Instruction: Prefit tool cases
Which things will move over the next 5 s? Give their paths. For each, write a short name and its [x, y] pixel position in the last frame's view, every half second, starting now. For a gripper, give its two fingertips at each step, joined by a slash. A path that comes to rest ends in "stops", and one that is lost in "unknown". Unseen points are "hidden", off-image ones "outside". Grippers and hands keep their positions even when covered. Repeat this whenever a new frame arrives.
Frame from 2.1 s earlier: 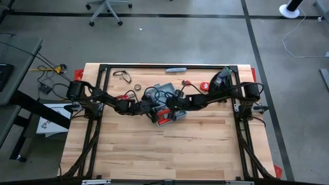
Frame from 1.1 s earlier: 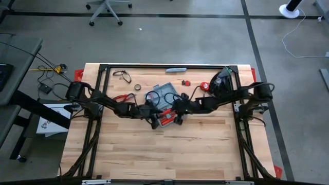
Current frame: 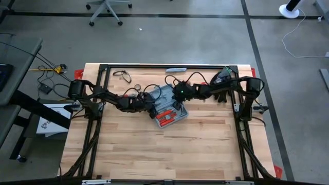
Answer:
open grey tool case: [167, 106] [163, 112] [166, 113] [168, 114] [170, 115] [175, 117] stops
robot's left gripper: [155, 103]/[157, 105] [158, 104]/[159, 107] [160, 106]/[161, 108] [147, 108]/[149, 110] [150, 114]/[151, 116] [157, 114]/[159, 116] [159, 102]/[160, 105] [160, 104]/[161, 107] stops
robot's right gripper: [173, 100]/[173, 100] [173, 111]/[173, 111] [179, 107]/[179, 107] [189, 103]/[189, 103] [187, 103]/[187, 103] [187, 86]/[187, 86] [189, 81]/[190, 79] [187, 81]/[188, 78] [188, 89]/[189, 87] [181, 97]/[182, 94] [182, 91]/[183, 88]

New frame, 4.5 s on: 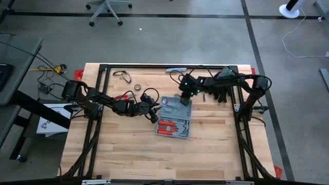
hex key set in red holder: hidden hidden [186, 83] [185, 83] [182, 84] [182, 84] [182, 84] [181, 84] stops
robot's left gripper: [160, 105]/[161, 107] [160, 106]/[161, 109] [160, 106]/[161, 108] [160, 105]/[161, 108] [160, 105]/[161, 108] [160, 105]/[161, 108] [167, 83]/[169, 84] [173, 85]/[175, 85] [170, 90]/[172, 90] [162, 92]/[164, 93] [164, 102]/[166, 104]
robot's right gripper: [181, 97]/[182, 94] [182, 91]/[183, 88] [190, 80]/[192, 78] [191, 83]/[192, 83] [181, 88]/[181, 88] [187, 83]/[187, 83] [185, 84]/[185, 84] [183, 85]/[183, 85] [184, 86]/[184, 86] [181, 89]/[181, 89] [180, 101]/[180, 101]

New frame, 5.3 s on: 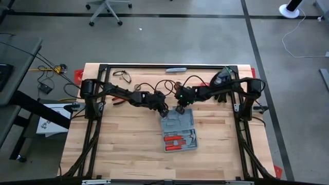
hex key set in red holder: [179, 85] [179, 85] [179, 85] [178, 85] [174, 88] [171, 94] stops
robot's left gripper: [165, 106]/[166, 108] [166, 90]/[168, 91] [164, 95]/[165, 96] [165, 94]/[166, 95] [165, 94]/[166, 95] [164, 93]/[165, 94] [165, 96]/[167, 97] [165, 96]/[166, 96] [169, 96]/[170, 96] [169, 97]/[171, 97] [164, 95]/[166, 96]
robot's right gripper: [179, 104]/[179, 104] [180, 87]/[180, 87] [178, 84]/[178, 84] [179, 85]/[179, 85] [176, 91]/[176, 91] [173, 96]/[173, 96] stops

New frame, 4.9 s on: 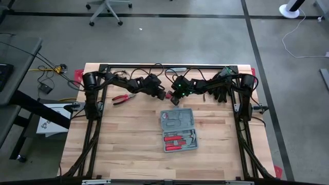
robot's left gripper: [163, 95]/[165, 96] [167, 97]/[169, 98] [173, 100]/[174, 101] [172, 96]/[173, 97] [166, 96]/[167, 97] [165, 96]/[166, 97] [165, 93]/[167, 94] [167, 95]/[170, 97] [170, 98]/[172, 99] [168, 95]/[170, 97] [168, 95]/[168, 95]

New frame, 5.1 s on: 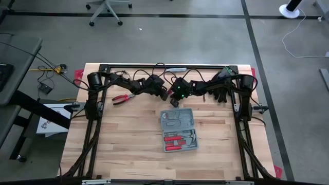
hex key set in red holder: [169, 92] [170, 95] [171, 112] [171, 112] [172, 113] [172, 113] [172, 113] [173, 113] [173, 113] [174, 113] [175, 114]
robot's left gripper: [167, 95]/[168, 95] [168, 98]/[168, 98] [169, 112]/[169, 112] [167, 116]/[167, 116] [169, 113]/[169, 113] [169, 116]/[169, 116] [170, 115]/[170, 115] [170, 114]/[170, 114] [169, 114]/[169, 115] [169, 112]/[169, 113] [177, 108]/[177, 110]
robot's right gripper: [171, 97]/[171, 97] [178, 95]/[178, 95] [185, 97]/[185, 97] [182, 100]/[182, 100] [182, 101]/[182, 101] [178, 107]/[178, 107] [177, 110]/[177, 110] [174, 111]/[174, 111] [176, 111]/[176, 111] stops

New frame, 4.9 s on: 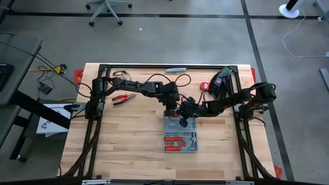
open grey tool case: [180, 131] [181, 132] [181, 133] [181, 133] [181, 132] [185, 131] [192, 131] stops
hex key set in red holder: [175, 114] [176, 115] [177, 117] [177, 116] [177, 116] [178, 115] [180, 118] stops
robot's left gripper: [176, 107]/[176, 109] [177, 112]/[177, 113] [177, 112]/[177, 114] [178, 112]/[178, 113] [179, 112]/[179, 114] [179, 113]/[179, 114] [180, 116]/[180, 117] [183, 114]/[182, 116] [181, 116]/[181, 117] [179, 118]/[179, 119] [179, 116]/[179, 116]
robot's right gripper: [176, 112]/[176, 112] [180, 110]/[180, 110] [182, 114]/[182, 114] [186, 116]/[186, 116] [188, 116]/[188, 116] [186, 112]/[186, 112] [185, 112]/[185, 112] [183, 115]/[183, 115] [183, 113]/[183, 113] stops

